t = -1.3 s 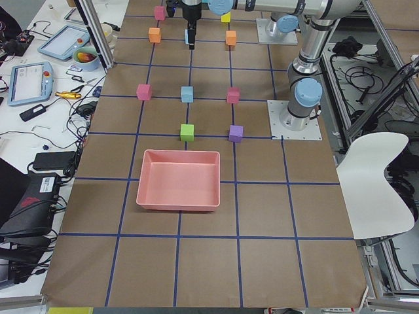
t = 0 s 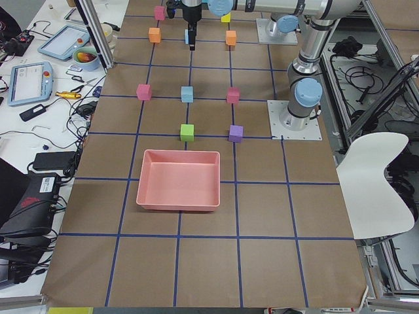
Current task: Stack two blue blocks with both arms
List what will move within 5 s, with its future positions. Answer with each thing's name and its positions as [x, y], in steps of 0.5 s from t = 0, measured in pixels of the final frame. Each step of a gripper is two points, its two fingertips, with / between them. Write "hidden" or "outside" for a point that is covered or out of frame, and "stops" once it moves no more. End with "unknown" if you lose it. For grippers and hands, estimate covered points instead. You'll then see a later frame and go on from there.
light blue block: [187, 94] [187, 94] [187, 94] [187, 94] [187, 94] [187, 94] [186, 93] [186, 92] [186, 90] [188, 86] [191, 81]
left gripper: [192, 50]/[192, 43] [191, 66]/[191, 58] [190, 82]/[190, 74] [188, 96]/[188, 88] [187, 96]/[187, 89] [186, 97]/[186, 89] [185, 96]/[186, 89] [185, 96]/[185, 88] [185, 94]/[185, 87] [187, 90]/[187, 83] [190, 85]/[190, 78]
right gripper: outside outside outside [186, 28]/[186, 22] [187, 32]/[187, 26] [188, 36]/[188, 30] [192, 41]/[192, 35] [199, 45]/[199, 39] [205, 50]/[205, 44] [206, 56]/[206, 50] [207, 57]/[207, 51]

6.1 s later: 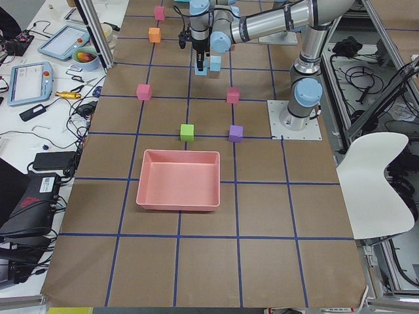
light blue block: [201, 67] [205, 63] [210, 58] [214, 54] stops
left gripper: [200, 71]/[200, 64] [205, 66]/[205, 59] [209, 61]/[209, 55] [214, 57]/[214, 50] [215, 58]/[215, 52] [215, 59]/[215, 53] [215, 60]/[215, 53] [215, 60]/[215, 52] [214, 58]/[214, 50] [210, 50]/[210, 42] [203, 47]/[203, 39]

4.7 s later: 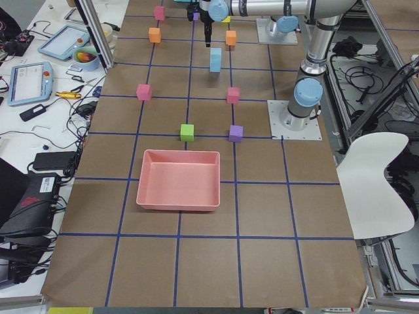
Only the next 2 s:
left gripper: [208, 47]/[208, 39] [200, 47]/[200, 39] [192, 46]/[192, 38] stops

